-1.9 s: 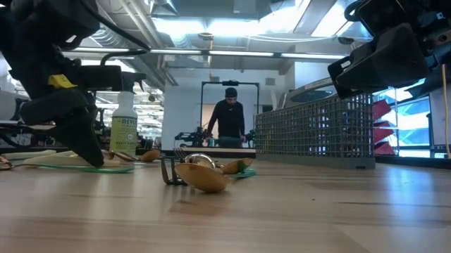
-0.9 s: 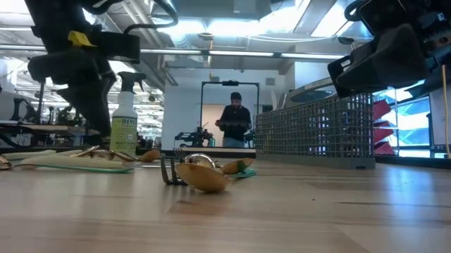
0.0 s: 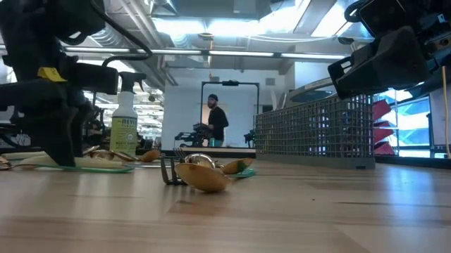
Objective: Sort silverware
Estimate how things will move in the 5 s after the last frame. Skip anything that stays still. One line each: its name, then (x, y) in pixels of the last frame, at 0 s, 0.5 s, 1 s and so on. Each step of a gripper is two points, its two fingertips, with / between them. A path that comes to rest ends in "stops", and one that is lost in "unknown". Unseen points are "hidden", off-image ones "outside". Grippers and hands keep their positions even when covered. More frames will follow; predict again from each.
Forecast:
cream plastic knife: (69, 162) (68, 162) (68, 159) (71, 148) (74, 137) (110, 108) (194, 51) (243, 65) (270, 79) stops
robot's left gripper: (73, 168)/(63, 175) (62, 174)/(57, 176) (63, 172)/(59, 174) (66, 162)/(62, 163) (60, 155)/(56, 157) (97, 116)/(97, 116) (200, 64)/(203, 63) (249, 70)/(252, 68) (269, 90)/(272, 89) stops
robot's right gripper: (341, 85)/(341, 85) (341, 85)/(341, 85) (341, 85)/(341, 85) (341, 85)/(341, 85) (341, 85)/(341, 85) (341, 85)/(341, 85) (341, 85)/(341, 85) (342, 87)/(342, 87) (342, 95)/(342, 95) (339, 89)/(339, 89) (338, 89)/(338, 89)

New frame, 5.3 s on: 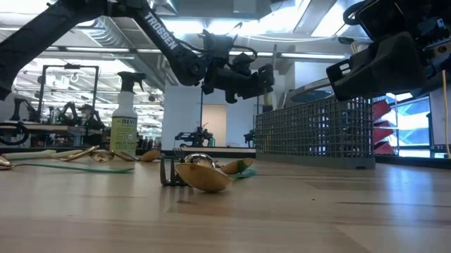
cream plastic knife: (270, 78) (270, 79) (273, 119) stops
robot's left gripper: (269, 91)/(273, 89) (269, 91)/(273, 90) (269, 95)/(276, 91) (268, 96)/(277, 92) (273, 85)/(280, 79) (205, 58)/(207, 53) (121, 95)/(129, 93) (93, 119)/(105, 120) (71, 137)/(84, 141) (65, 152)/(77, 157) (65, 156)/(75, 160)
robot's right gripper: (338, 90)/(338, 90) (338, 92)/(338, 92) (338, 93)/(338, 93) (338, 93)/(338, 93) (340, 98)/(340, 98) (340, 111)/(340, 111) (331, 106)/(331, 106) stops

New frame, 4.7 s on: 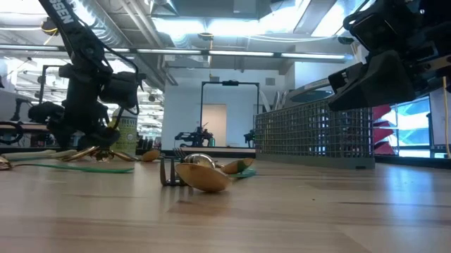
cream plastic knife: (68, 154) (69, 154) (70, 153) (72, 153) (106, 125) (146, 92) (176, 62) (197, 33) (201, 13) hidden hidden
robot's left gripper: (64, 153)/(76, 159) (68, 158)/(73, 160) (71, 159)/(73, 160) (78, 157)/(80, 158) (117, 133)/(119, 133) (167, 93)/(169, 92) (201, 57)/(202, 53) (212, 36)/(213, 33) (217, 3)/outside outside outside
robot's right gripper: (331, 108)/(331, 108) (331, 108)/(331, 108) (331, 108)/(331, 108) (331, 108)/(331, 108) (331, 108)/(331, 108) (311, 111)/(310, 110) (298, 113)/(296, 108) (249, 69)/(247, 60) (219, 1)/outside outside outside

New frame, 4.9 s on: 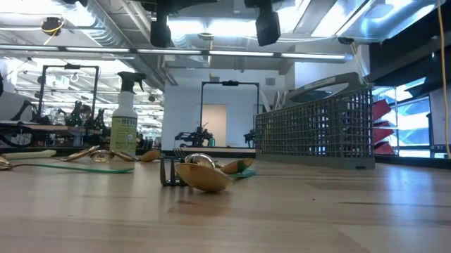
cream plastic knife: hidden hidden hidden hidden hidden hidden hidden (256, 27) (264, 44) (267, 64) (266, 77)
robot's left gripper: outside outside outside outside outside (216, 0)/outside (179, 33)/(186, 17) (123, 71)/(134, 68) (135, 95)/(138, 91) (136, 94)/(137, 93) (128, 114)/(129, 115)
robot's right gripper: outside outside outside outside outside outside (209, 0)/outside (242, 18)/(242, 18) (257, 49)/(257, 49) (253, 81)/(254, 82) (258, 91)/(259, 91)

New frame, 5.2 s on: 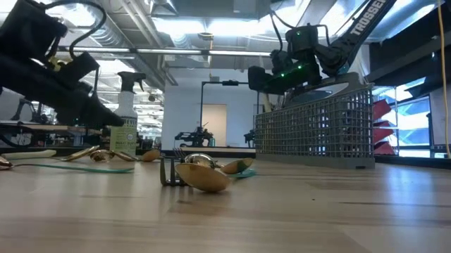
cream plastic knife: (265, 82) (264, 87) (263, 89) (263, 90) (263, 90) (263, 97) (261, 119) stops
robot's left gripper: (123, 122)/(124, 124) (114, 135)/(114, 137) stops
robot's right gripper: (258, 91)/(260, 91) (256, 93)/(260, 94) (256, 93)/(260, 94) (255, 94)/(260, 95) (254, 93)/(259, 94) (253, 93)/(258, 94) (251, 73)/(256, 74) (249, 56)/(253, 55) (224, 60)/(225, 61) (225, 76)/(224, 76) (221, 73)/(220, 74)

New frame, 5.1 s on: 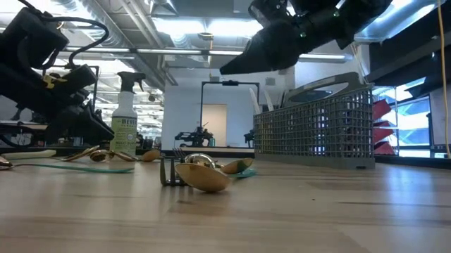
robot's left gripper: (113, 135)/(113, 138) (113, 136)/(113, 138) (133, 109)/(133, 108) (142, 75)/(142, 76) (84, 105)/(80, 107) (46, 126)/(41, 127) (45, 135)/(42, 136) (40, 140)/(36, 142) (41, 143)/(38, 145) (33, 147)/(30, 148) (35, 148)/(32, 150)
robot's right gripper: (219, 71)/(219, 71) (199, 60)/(199, 61) (198, 56)/(198, 57) (199, 57)/(198, 59) (206, 81)/(205, 82) (208, 85)/(207, 86) (209, 87)/(208, 88) (209, 89)/(208, 90) (211, 93)/(210, 93) stops

